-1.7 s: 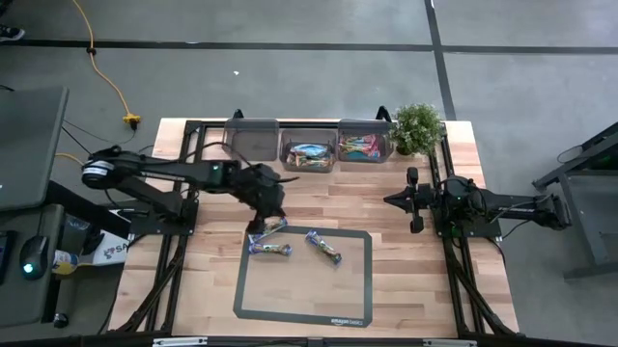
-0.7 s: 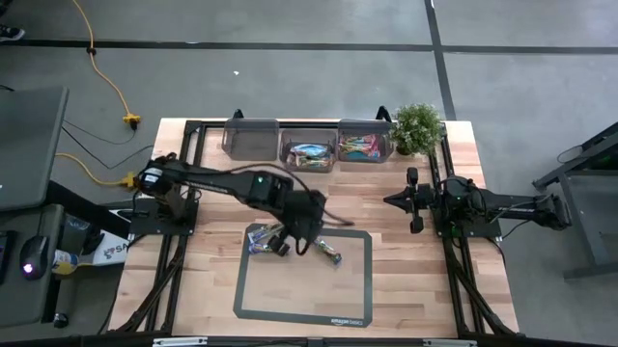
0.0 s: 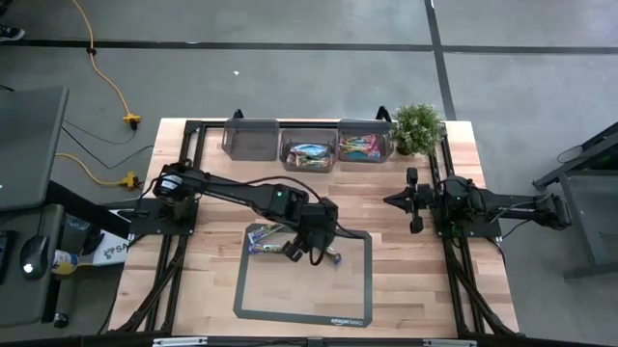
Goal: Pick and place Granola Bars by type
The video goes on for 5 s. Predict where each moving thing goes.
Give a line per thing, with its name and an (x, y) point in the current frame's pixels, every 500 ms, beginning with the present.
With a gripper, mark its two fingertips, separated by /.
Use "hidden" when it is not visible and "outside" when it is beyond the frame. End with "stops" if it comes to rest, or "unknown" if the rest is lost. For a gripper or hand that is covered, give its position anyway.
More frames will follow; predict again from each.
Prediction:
robot's left gripper: (327, 230)/(317, 243) (328, 235)/(315, 249) (329, 232)/(318, 246) (328, 232)/(317, 246) (325, 233)/(314, 246) (324, 235)/(313, 249) (324, 240)/(313, 254) (324, 240)/(315, 252) (323, 242)/(318, 248) (322, 243)/(320, 246) (331, 238)/(329, 241)

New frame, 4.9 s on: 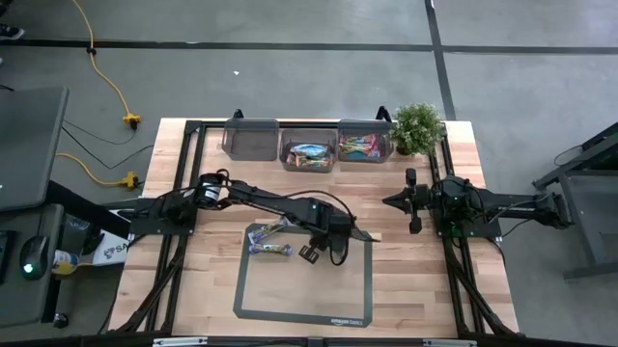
blue-wrapped granola bar: hidden hidden (355, 184) (341, 154) (309, 122) (272, 102) (234, 82) (242, 106) (245, 126) (245, 138) (248, 147)
robot's left gripper: (329, 239)/(327, 242) (342, 229)/(340, 233) (351, 201)/(350, 205) (345, 154)/(344, 157) (295, 114)/(294, 118) (240, 95)/(240, 100) (221, 78)/(223, 82) (240, 111)/(241, 115) (241, 127)/(242, 130) (243, 138)/(243, 142) (247, 148)/(247, 151)

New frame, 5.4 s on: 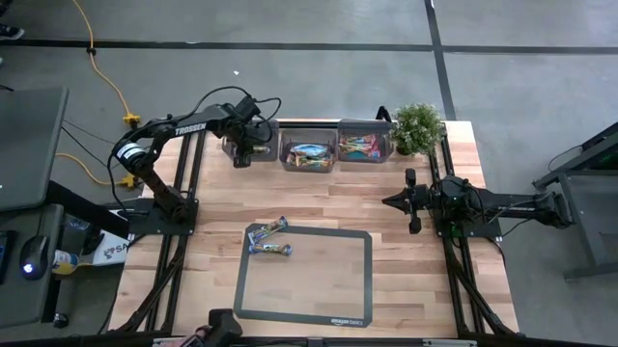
robot's left gripper: (251, 149)/(251, 152) (248, 144)/(249, 154) (247, 131)/(250, 141) (258, 136)/(260, 145) (253, 163)/(256, 172) (250, 173)/(255, 183) (248, 194)/(255, 203) (259, 211)/(265, 221) (261, 221)/(266, 232) stops

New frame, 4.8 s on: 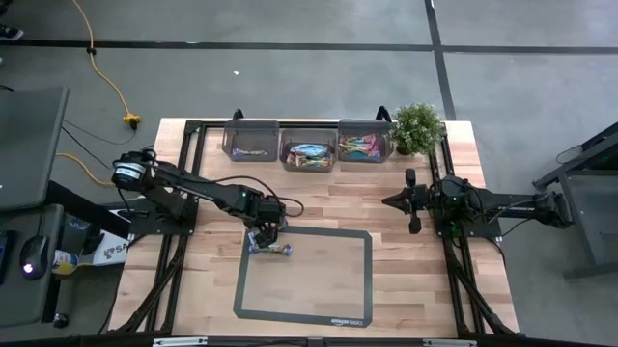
robot's left gripper: (259, 215)/(268, 233) (261, 221)/(269, 238) (261, 223)/(269, 237) (262, 225)/(268, 236) (263, 227)/(267, 234) (273, 227)/(276, 233) (274, 225)/(276, 230) (272, 219)/(277, 229) (270, 222)/(276, 235) stops

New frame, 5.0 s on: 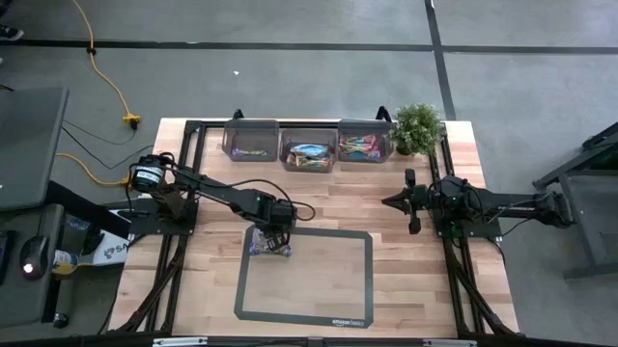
blue-wrapped granola bar: (272, 232) (273, 231) (284, 221) (288, 200) (262, 166) (216, 122) (211, 97) (226, 108) (242, 126) (247, 132) (250, 137)
robot's left gripper: (272, 226)/(274, 230) (275, 226)/(276, 228) (285, 223)/(286, 226) (293, 202)/(294, 205) (272, 162)/(273, 165) (216, 111)/(219, 113) (206, 91)/(209, 93) (233, 103)/(236, 105) (238, 130)/(239, 132) (239, 137)/(239, 139) (250, 138)/(249, 141)

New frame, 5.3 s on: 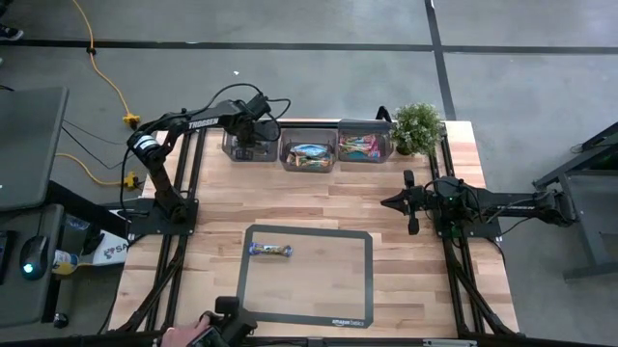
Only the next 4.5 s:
robot's left gripper: (250, 139)/(250, 142) (250, 138)/(250, 142) (249, 127)/(249, 137) (262, 107)/(265, 118) (264, 109)/(266, 121) (252, 130)/(246, 140) (231, 156)/(220, 165) (236, 186)/(227, 196) (254, 215)/(249, 228) (261, 226)/(259, 240)

